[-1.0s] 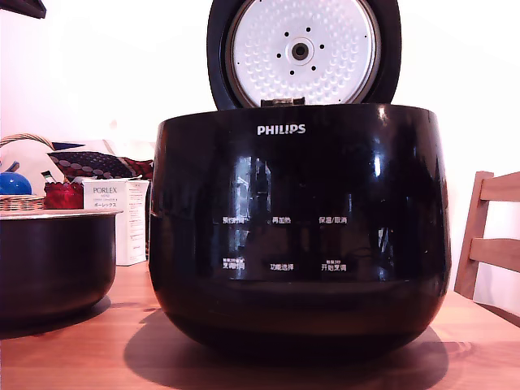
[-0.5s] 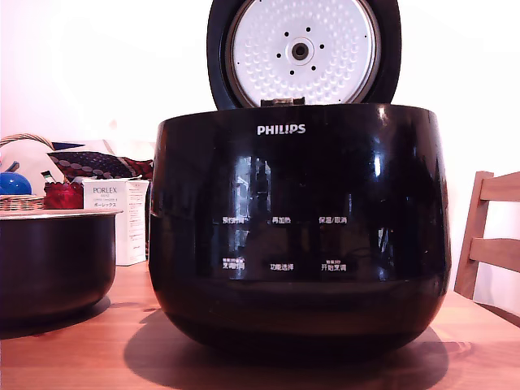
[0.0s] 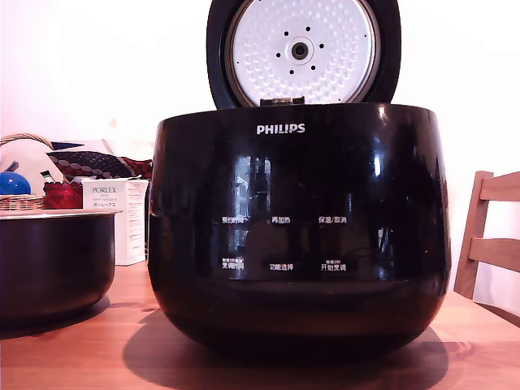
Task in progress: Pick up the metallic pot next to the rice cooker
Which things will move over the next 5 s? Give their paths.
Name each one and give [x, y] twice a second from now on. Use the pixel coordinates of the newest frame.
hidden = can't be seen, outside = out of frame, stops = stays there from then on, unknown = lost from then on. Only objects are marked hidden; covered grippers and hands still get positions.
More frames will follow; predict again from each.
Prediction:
dark metallic pot: [47, 266] [47, 266] [47, 266] [47, 266] [47, 266] [47, 266] [47, 266] [45, 266] [38, 259] [36, 233] [38, 194]

